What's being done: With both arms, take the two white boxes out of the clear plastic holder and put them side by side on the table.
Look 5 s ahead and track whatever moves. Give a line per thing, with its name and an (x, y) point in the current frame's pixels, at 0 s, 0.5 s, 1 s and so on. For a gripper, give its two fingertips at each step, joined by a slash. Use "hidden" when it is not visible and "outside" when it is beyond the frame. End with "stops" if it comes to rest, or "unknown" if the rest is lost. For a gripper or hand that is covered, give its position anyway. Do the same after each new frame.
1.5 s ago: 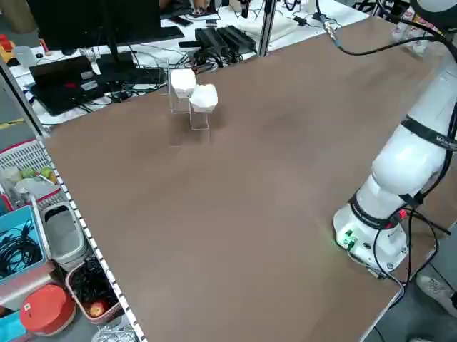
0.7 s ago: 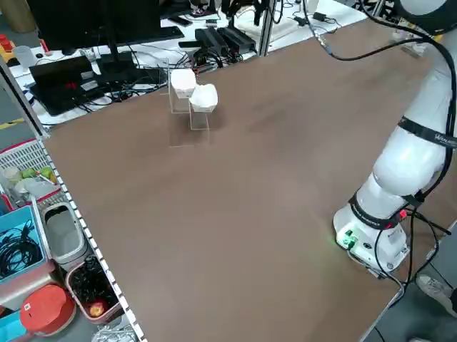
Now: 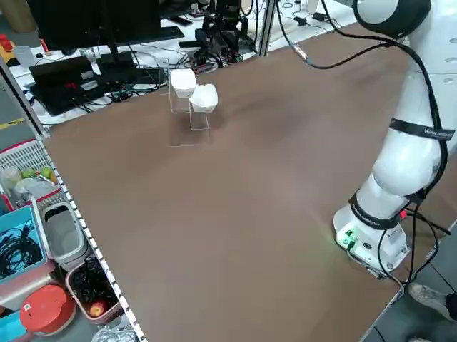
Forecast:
white box: (204, 98) (204, 98) (204, 98) (203, 98) (209, 96) (245, 85) (280, 74) (306, 75) (326, 83) (342, 90) (344, 91)
left gripper: (204, 56)/(233, 59) (207, 72)/(232, 77) (209, 89)/(231, 95) (211, 97)/(224, 101) (219, 96)/(222, 97) (254, 84)/(257, 85) (289, 72)/(292, 73) (315, 71)/(317, 72) (333, 78)/(336, 80) (345, 83)/(348, 83) (327, 75)/(333, 73)

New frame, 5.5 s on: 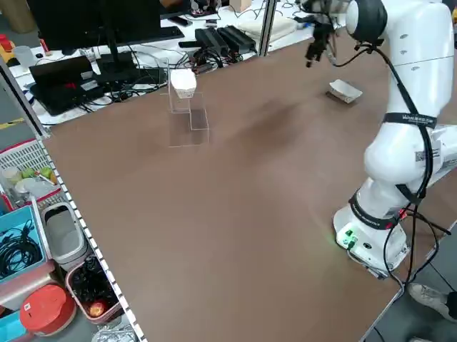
white box: (346, 91) (346, 91) (346, 91) (346, 91) (346, 91) (346, 91) (346, 91) (344, 90) (343, 80) (344, 65) (343, 51)
white box: (184, 83) (184, 83) (184, 83) (184, 83) (184, 83) (184, 79) (184, 76) (226, 65) (259, 62) (286, 64) (312, 68)
left gripper: (308, 67)/(317, 62) (260, 52)/(274, 53) (232, 60)/(248, 63) (210, 74)/(225, 77) (189, 88)/(203, 91) (191, 83)/(200, 85) (194, 77)/(197, 79) (233, 67)/(236, 68) (266, 65)/(269, 66) (293, 68)/(296, 69) (319, 72)/(321, 72)
right gripper: (356, 50)/(369, 54) (351, 68)/(363, 70) (348, 76)/(359, 77) (347, 81)/(356, 83) (345, 87)/(353, 88) (346, 88)/(351, 89) (346, 90)/(348, 90) (346, 88)/(348, 88) (347, 78)/(349, 79) (348, 63)/(350, 63) (348, 49)/(350, 50)

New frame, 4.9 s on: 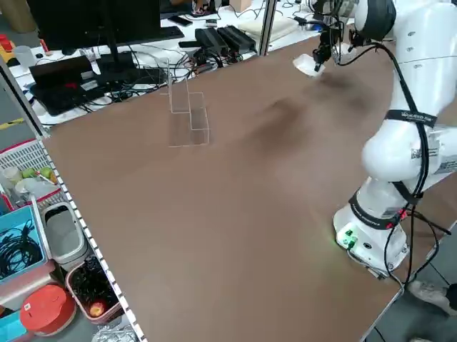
white box: (344, 53) (339, 46) (334, 40) (330, 42) (326, 46) (322, 51) (322, 51) stops
white box: (308, 66) (324, 74) (340, 81) (344, 84) (344, 86) stops
left gripper: (316, 71)/(318, 71) (331, 77)/(334, 77) (347, 83)/(350, 84) (336, 73)/(341, 71) (318, 58)/(326, 55) (301, 44)/(311, 38) (284, 38)/(298, 33) (267, 31)/(285, 27) (250, 20)/(272, 16) (248, 23)/(271, 19) (248, 19)/(271, 14)
right gripper: (348, 51)/(351, 51) (345, 45)/(347, 46) (341, 40)/(343, 41) (337, 42)/(339, 43) (333, 46)/(335, 48) (330, 50)/(331, 52) (330, 51)/(332, 53) (331, 52)/(332, 54) (331, 53)/(332, 55) (330, 51)/(334, 57) (333, 46)/(343, 55)

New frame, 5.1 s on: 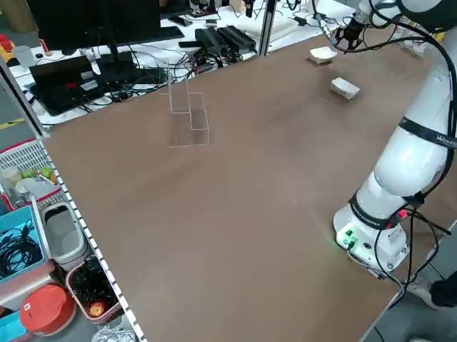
white box: (345, 88) (345, 88) (345, 88) (345, 88) (345, 88) (345, 88) (345, 88) (345, 87) (346, 85) (350, 69) (352, 51)
right gripper: (333, 46)/(345, 54) (338, 52)/(350, 56) (340, 58)/(350, 59) (341, 64)/(350, 63) (343, 72)/(349, 71) (343, 82)/(347, 81) (343, 84)/(346, 83) (344, 82)/(346, 81) (345, 79)/(347, 79) (350, 62)/(352, 63) (355, 45)/(357, 46)

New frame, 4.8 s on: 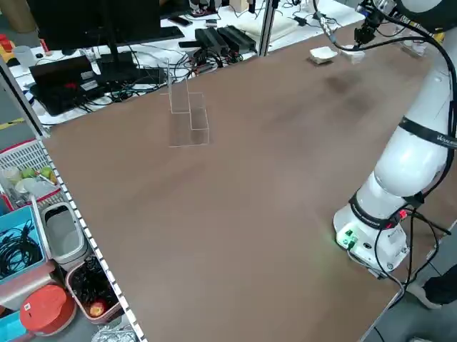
white box: (353, 54) (351, 47) (350, 40) (349, 35) (346, 41) (343, 47) stops
right gripper: (355, 47)/(357, 48) (356, 43)/(358, 44) (357, 38)/(359, 40) (358, 36)/(360, 37) (356, 41)/(358, 42) (354, 45)/(356, 46) (353, 47)/(355, 48) (351, 48)/(354, 49) (350, 47)/(356, 50) (350, 43)/(358, 48) (350, 38)/(361, 44)

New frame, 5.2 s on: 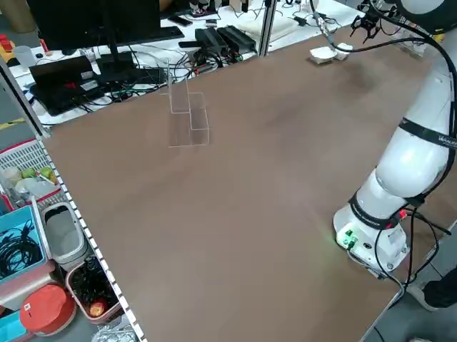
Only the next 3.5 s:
right gripper: (351, 36)/(363, 43) (354, 33)/(367, 38) (357, 30)/(371, 33) outside outside outside outside outside

